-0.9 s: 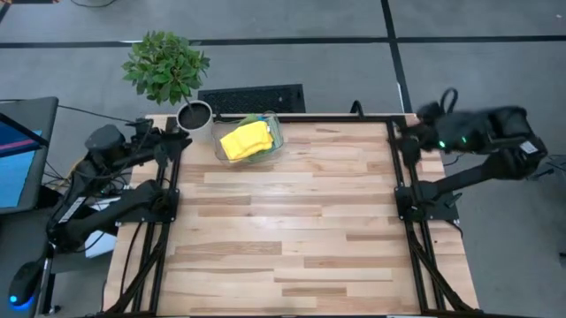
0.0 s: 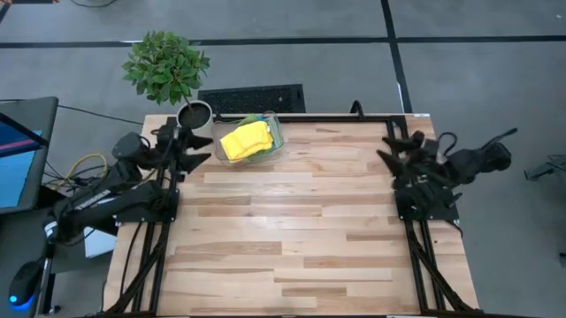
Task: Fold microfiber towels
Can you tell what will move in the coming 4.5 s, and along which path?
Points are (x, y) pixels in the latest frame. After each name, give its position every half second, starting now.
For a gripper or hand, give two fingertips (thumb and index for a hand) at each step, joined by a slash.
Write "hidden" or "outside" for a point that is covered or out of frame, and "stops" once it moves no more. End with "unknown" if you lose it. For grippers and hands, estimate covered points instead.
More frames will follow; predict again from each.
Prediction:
human hand: outside outside outside outside outside outside outside (2, 312)/(14, 294) (1, 294)/(15, 274) (1, 298)/(13, 280)
robot's left gripper: (214, 139)/(212, 151) (228, 161)/(225, 174) (231, 184)/(226, 197) (216, 195)/(207, 210) (218, 201)/(210, 211) (220, 197)/(213, 208) stops
robot's right gripper: (372, 153)/(378, 140) (368, 173)/(371, 158) (361, 172)/(366, 159) stops

